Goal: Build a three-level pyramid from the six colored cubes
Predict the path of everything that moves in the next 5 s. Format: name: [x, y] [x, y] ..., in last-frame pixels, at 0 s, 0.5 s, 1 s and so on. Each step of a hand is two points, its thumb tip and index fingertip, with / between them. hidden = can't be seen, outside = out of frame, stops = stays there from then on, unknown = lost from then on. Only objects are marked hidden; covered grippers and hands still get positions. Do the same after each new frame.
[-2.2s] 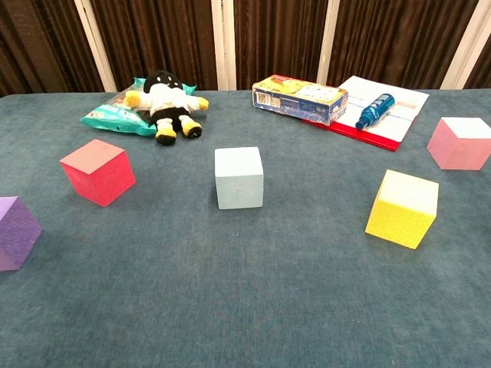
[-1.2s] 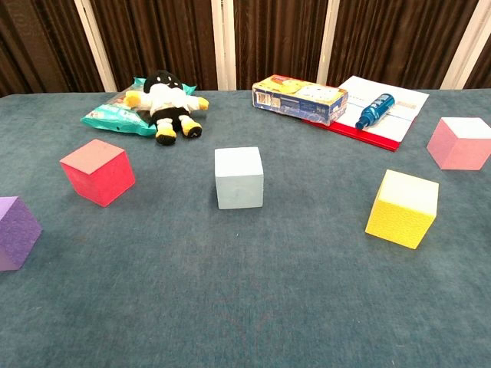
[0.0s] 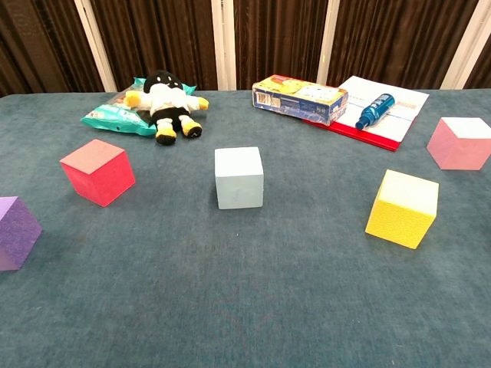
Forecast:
light blue cube: [239, 177] [239, 177] [239, 177] [239, 177] [239, 177] [240, 176] [243, 167] [249, 162] [251, 162] [247, 163] [244, 164]
left robot hand: outside [23, 138]/[64, 52] [117, 154]/[153, 81] [186, 167]/[210, 104] [221, 185]/[241, 127] [232, 185]/[252, 136] [236, 173]/[255, 125] [242, 168]/[263, 120] [243, 168]/[265, 121] [239, 169]/[260, 123] [234, 174]/[256, 125]

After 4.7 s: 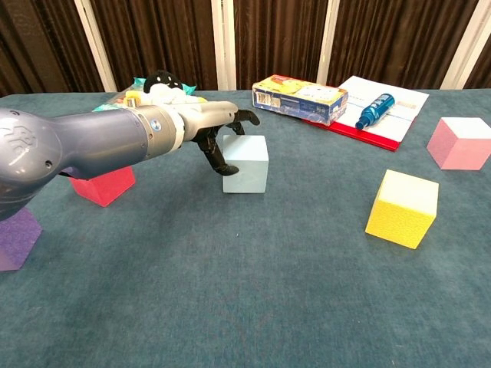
yellow cube: [403, 209] [403, 209] [403, 209] [403, 209] [403, 209] [403, 209] [403, 209] [400, 206] [389, 166] [355, 149] [322, 154]
left robot hand: [237, 169]/[258, 123] [232, 176]/[255, 126] [214, 134]/[236, 68] [127, 89]/[146, 5] outside outside outside outside outside outside outside
right robot hand: outside outside outside outside [452, 207]/[431, 136] [427, 215]/[410, 149] [406, 221]/[395, 160] [404, 219]/[394, 160] [396, 179]/[379, 121] [365, 158]/[335, 108] [333, 160]/[300, 117]

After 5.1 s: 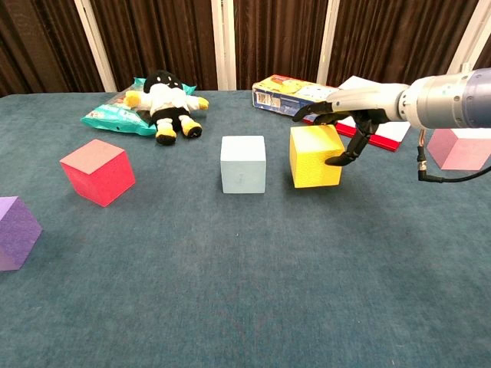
yellow cube: [316, 156] [300, 152] [292, 154] [291, 159] [289, 163] stops
right robot hand: [326, 162]/[294, 120] [309, 158]/[278, 117] [300, 160]/[269, 119] [299, 165]/[269, 125] [297, 169]/[268, 129] [298, 171]/[269, 131] [298, 171]/[269, 130] [300, 170]/[270, 127] [317, 164]/[288, 118] [355, 178]/[323, 132] [361, 198]/[329, 152]

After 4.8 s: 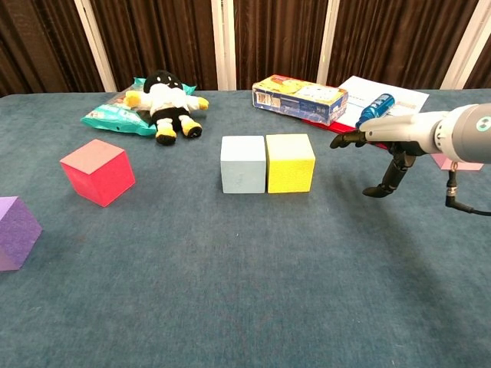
right robot hand: [364, 192]/[331, 146] [358, 207]/[326, 161] [356, 212]/[323, 166] [350, 213]/[318, 168] [348, 219]/[315, 172] [344, 222]/[312, 175] [349, 214]/[319, 169] [346, 209]/[318, 163] [334, 208]/[308, 160] [339, 202]/[314, 152] [389, 174]/[364, 121]

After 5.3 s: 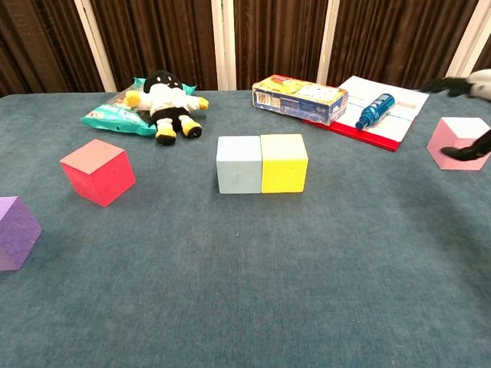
red cube: [99, 173] [99, 173] [99, 173] [99, 173] [99, 173] [100, 170] [112, 160] [141, 158] [164, 160] [175, 162] [184, 163]
left robot hand: outside outside [6, 143]/[46, 70] [45, 163]/[99, 104] [75, 176]/[128, 121] [87, 180]/[129, 122] [106, 168]/[126, 109] [137, 165]/[153, 109] [161, 167]/[174, 111] [174, 169]/[186, 115] [183, 170]/[195, 117]

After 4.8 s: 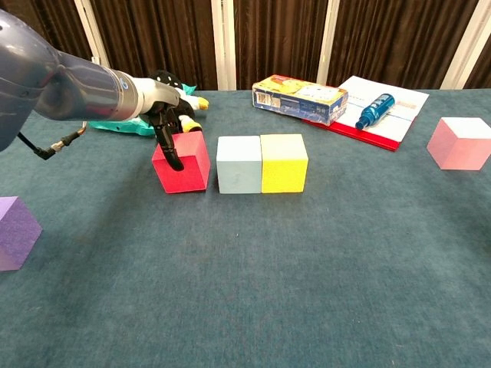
left robot hand: [181, 169]/[193, 117] [186, 171]/[197, 118] [189, 171]/[199, 118] [191, 171]/[202, 118] [193, 172]/[204, 119] [195, 175]/[209, 123] [193, 177]/[209, 125] [172, 163]/[194, 110] [135, 153]/[160, 98] [143, 154]/[166, 99] [164, 159]/[187, 105]

